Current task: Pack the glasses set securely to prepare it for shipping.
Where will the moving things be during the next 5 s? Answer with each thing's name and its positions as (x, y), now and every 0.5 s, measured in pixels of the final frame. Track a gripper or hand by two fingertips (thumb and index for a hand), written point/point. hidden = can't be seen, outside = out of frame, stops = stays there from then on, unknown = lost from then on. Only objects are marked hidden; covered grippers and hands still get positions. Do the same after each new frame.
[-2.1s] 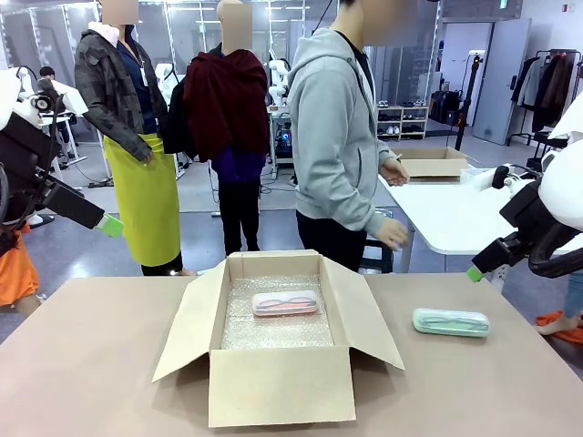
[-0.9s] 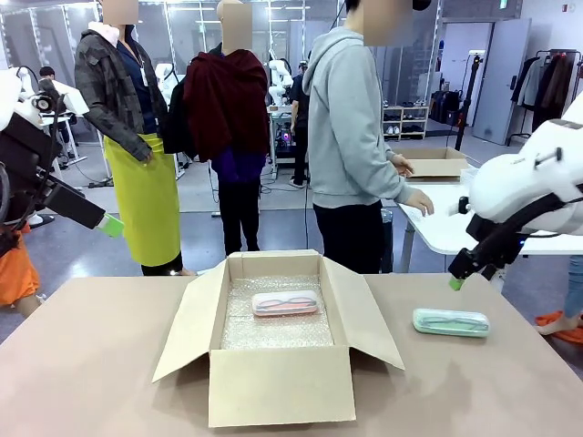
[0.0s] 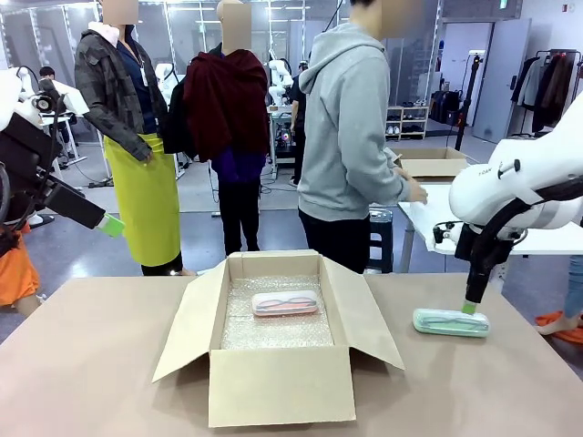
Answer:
green glasses case: (451, 322) (451, 322) (451, 322) (451, 322) (451, 322) (452, 322) (455, 310) (457, 289) (453, 281) (444, 270) (394, 251)
open cardboard box: (428, 164) (428, 164) (428, 164) (428, 164) (428, 164) (428, 164) (423, 165) (418, 166) (425, 166) (437, 174) (444, 184)
white plastic basket: hidden hidden hidden (489, 181) (489, 181) (489, 181) (489, 181) hidden hidden hidden (507, 185)
hand on the left: (424, 194)/(426, 203) (416, 199)/(413, 209) (439, 185)/(436, 196) (459, 192)/(462, 202) (457, 203)/(456, 214) (452, 207)/(448, 217) (444, 209)/(439, 219) (442, 197)/(440, 209) (447, 180)/(449, 191) outside outside
hand on the right: (401, 162)/(404, 172) (402, 155)/(400, 164) (394, 147)/(394, 157) outside outside outside (424, 155)/(420, 160) outside (398, 141)/(401, 148) outside outside
robot's right gripper: (473, 293)/(467, 313) (473, 291)/(474, 313) (462, 295)/(471, 319) (456, 300)/(469, 325) (448, 313)/(460, 338) (449, 321)/(457, 338) (452, 315)/(459, 332) (456, 278)/(464, 295) (449, 277)/(456, 295) (448, 276)/(455, 293) (399, 242)/(404, 260)

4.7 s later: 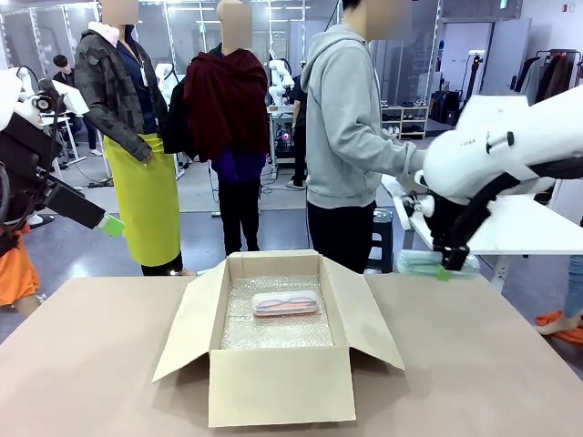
green glasses case: (438, 264) (364, 242) (293, 263) (274, 282) (274, 296) (274, 310) (276, 320) (279, 330) stops
robot's right gripper: (437, 264)/(443, 281) (367, 240)/(370, 257) (297, 260)/(297, 276) (279, 277)/(277, 294) (277, 311)/(275, 327) (278, 316)/(276, 331) (278, 317)/(276, 332) (283, 323)/(281, 340) (282, 319)/(279, 339) stops

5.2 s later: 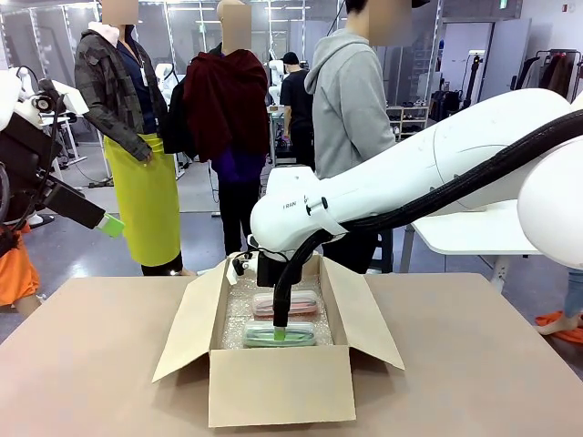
robot's left gripper: (120, 231)/(93, 211) (120, 231)/(93, 211) (119, 230)/(92, 211) (123, 225)/(95, 224) (121, 228)/(96, 240) (122, 251)/(97, 267) (124, 257)/(98, 273) (124, 260)/(97, 276) (127, 274)/(105, 298) (137, 290)/(123, 316) (154, 302)/(141, 326)
robot's right gripper: (281, 317)/(278, 338) (281, 317)/(278, 338) (281, 316)/(278, 337) (290, 273)/(282, 293) (345, 264)/(329, 282) (417, 263)/(390, 280) (452, 248)/(417, 264) stops

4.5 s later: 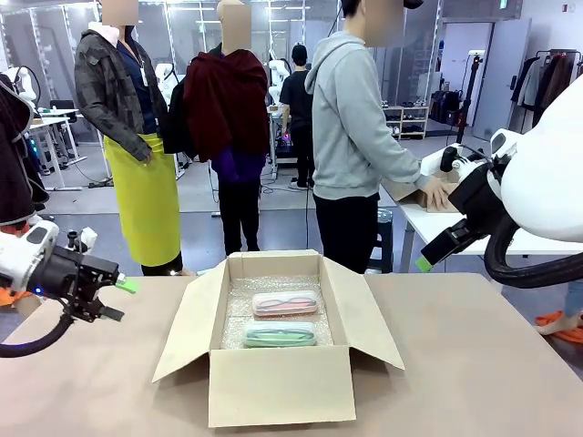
green glasses case: (280, 334) (280, 334) (280, 334) (280, 334) (280, 334) (281, 334) (286, 332) (288, 333) (289, 333) (282, 337) (220, 346)
pink glasses case: (285, 303) (285, 303) (285, 303) (285, 303) (285, 303) (286, 303) (290, 302) (292, 302) (292, 302) (288, 305) (237, 312)
open cardboard box: (279, 330) (279, 330) (279, 330) (279, 330) (279, 330) (280, 329) (285, 328) (284, 328) (286, 329) (278, 332) (209, 339)
hand on the left: (453, 191)/(447, 207) (452, 191)/(447, 207) (452, 191)/(446, 207) (451, 191)/(445, 207) (451, 191)/(445, 207) (451, 191)/(445, 207) (451, 191)/(444, 207) (448, 192)/(441, 207) (437, 197)/(426, 208) (417, 191)/(410, 201) (413, 187)/(408, 196)
robot's left gripper: (137, 290)/(123, 316) (154, 302)/(141, 326) (154, 301)/(141, 325) (167, 301)/(154, 327) (179, 312)/(167, 339) (185, 319)/(181, 333) (180, 320)/(180, 321) (175, 309)/(175, 310) (175, 309)/(175, 309) (172, 309)/(172, 309) (99, 300)/(99, 301)

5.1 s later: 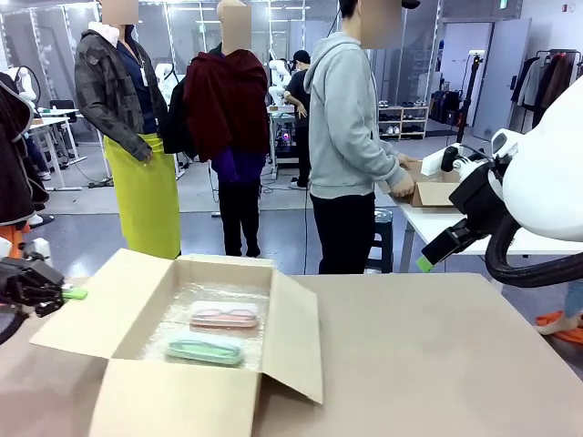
green glasses case: (205, 348) (146, 344) (106, 342) (98, 341) stops
pink glasses case: (224, 314) (168, 311) (129, 309) (122, 308) stops
open cardboard box: (192, 341) (134, 338) (95, 337) (87, 337) stops
open cardboard box: (437, 185) (432, 174) (421, 169) (391, 181) (348, 216) (313, 266) (277, 317) stops
hand on the left: (414, 187)/(408, 195) (415, 172)/(409, 182) (400, 165)/(395, 176) (347, 178)/(344, 191) (287, 203)/(287, 216) (254, 224)/(249, 231) (221, 245)/(212, 246) (238, 247)/(230, 251) (255, 248)/(247, 256) (305, 241)/(298, 250) (382, 227)/(375, 236)
hand on the right: (418, 160)/(413, 168) (419, 156)/(419, 162) (420, 152)/(424, 157) (410, 158)/(417, 162) (383, 181)/(393, 185) (349, 211)/(361, 218) (315, 240)/(329, 250) (333, 231)/(342, 241) (351, 222)/(355, 232) (362, 217)/(363, 227) outside
robot's left gripper: (86, 298)/(86, 299) (20, 306)/(20, 307) outside outside outside outside outside outside outside (50, 264)/(50, 241) (62, 276)/(64, 250)

